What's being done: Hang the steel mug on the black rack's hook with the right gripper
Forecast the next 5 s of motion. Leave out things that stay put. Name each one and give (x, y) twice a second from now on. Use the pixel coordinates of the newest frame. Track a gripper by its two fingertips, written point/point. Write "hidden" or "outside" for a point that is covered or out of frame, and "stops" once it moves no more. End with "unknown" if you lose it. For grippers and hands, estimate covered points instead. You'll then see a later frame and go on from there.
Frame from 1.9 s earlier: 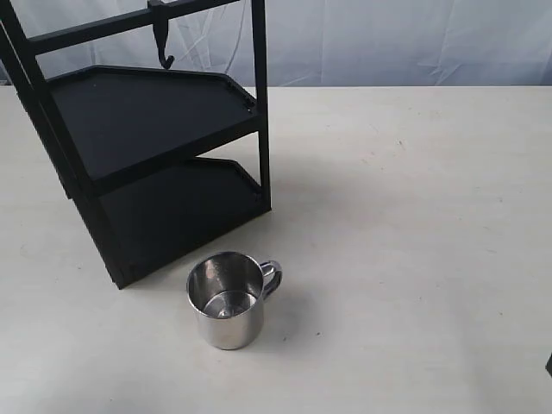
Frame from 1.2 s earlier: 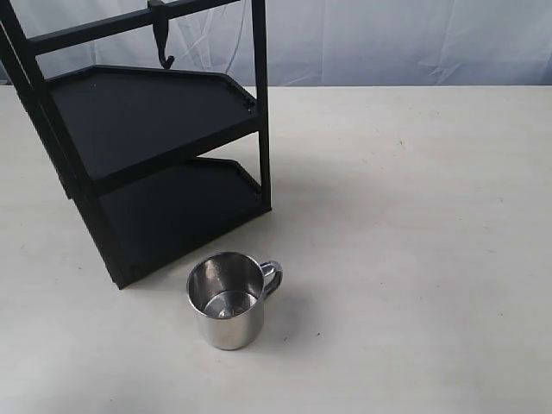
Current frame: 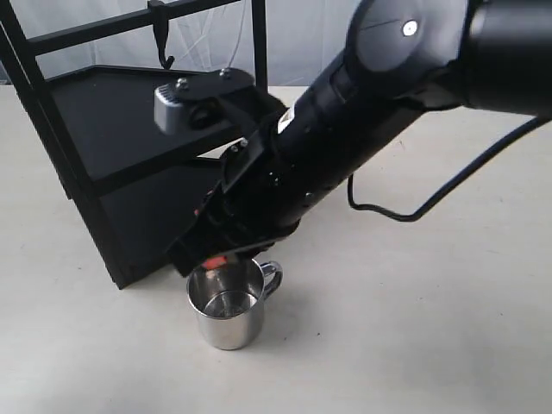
steel mug: (229, 299) (229, 299) (230, 299) (232, 299) (224, 284) (145, 210) (97, 125) (125, 148) (133, 198) (145, 237) (153, 235)
robot's right gripper: (198, 259)/(212, 249) (171, 332)/(193, 301) (183, 326)/(202, 295) (195, 333)/(213, 304) (212, 323)/(214, 319) (133, 282)/(136, 274) (57, 143)/(61, 132) (101, 262)/(102, 251) (134, 255)/(133, 245) (152, 305)/(150, 297) (162, 302)/(160, 294)

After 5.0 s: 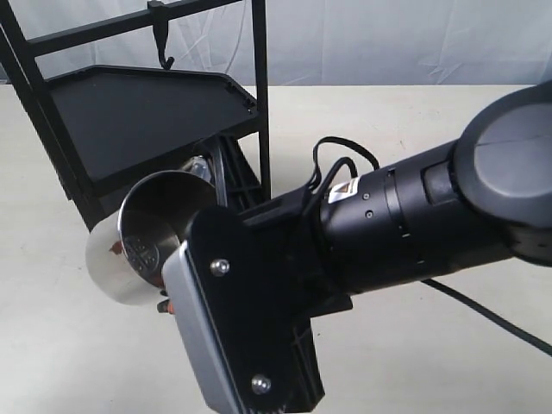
steel mug: (153, 235) (162, 183) (149, 168) (117, 132) (103, 125) (109, 103) (139, 139) (170, 175) (167, 153) (141, 92) (116, 59)
robot's right gripper: (162, 302)/(160, 294) (172, 243)/(170, 236) (166, 230)/(163, 223) (142, 200)/(139, 192) (125, 188)/(122, 181) (129, 167)/(126, 159) (155, 197)/(152, 190) (214, 234)/(209, 227) (178, 191)/(174, 184) (164, 140)/(161, 133) (139, 89)/(136, 80)

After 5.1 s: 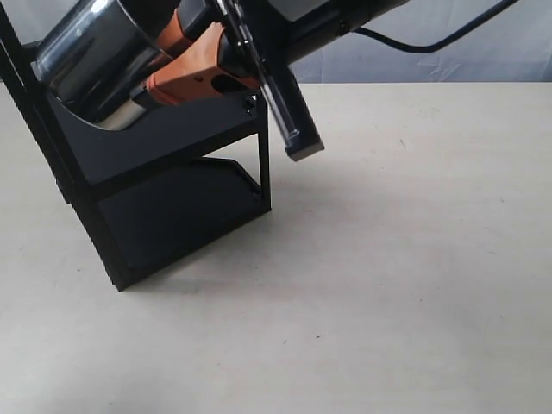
steel mug: (110, 53) (128, 75) (146, 98) (157, 111) (162, 115) (169, 118) (179, 116) (190, 115) (191, 117) (212, 124) (227, 129)
black rack: (142, 139) (142, 139) (143, 139) (144, 139) (146, 139) (147, 138) (150, 137) (152, 135) stops
robot's right gripper: (136, 93)/(133, 85) (144, 117)/(141, 110) (168, 145)/(165, 139) (185, 161)/(181, 154) (200, 177)/(193, 167) (205, 180)/(198, 169) (214, 181)/(204, 168) (229, 173)/(219, 159) (231, 178)/(220, 164) (234, 180)/(223, 165) (262, 203)/(237, 169)

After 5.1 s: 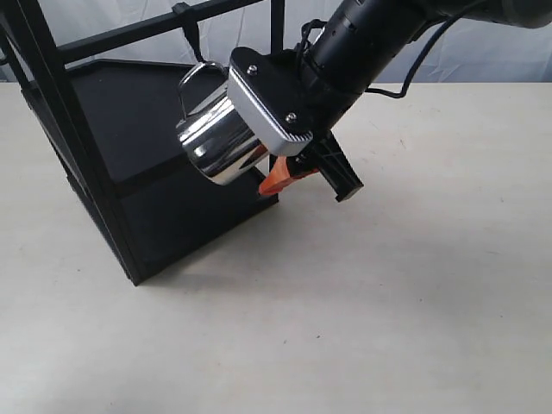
steel mug: (225, 129) (221, 120) (217, 112) stops
robot's right gripper: (262, 203)/(236, 169) (263, 190)/(237, 154) (283, 154)/(257, 115) (314, 134)/(314, 134) (313, 163)/(313, 163) (349, 134)/(349, 134) (504, 23)/(504, 23) outside outside outside outside

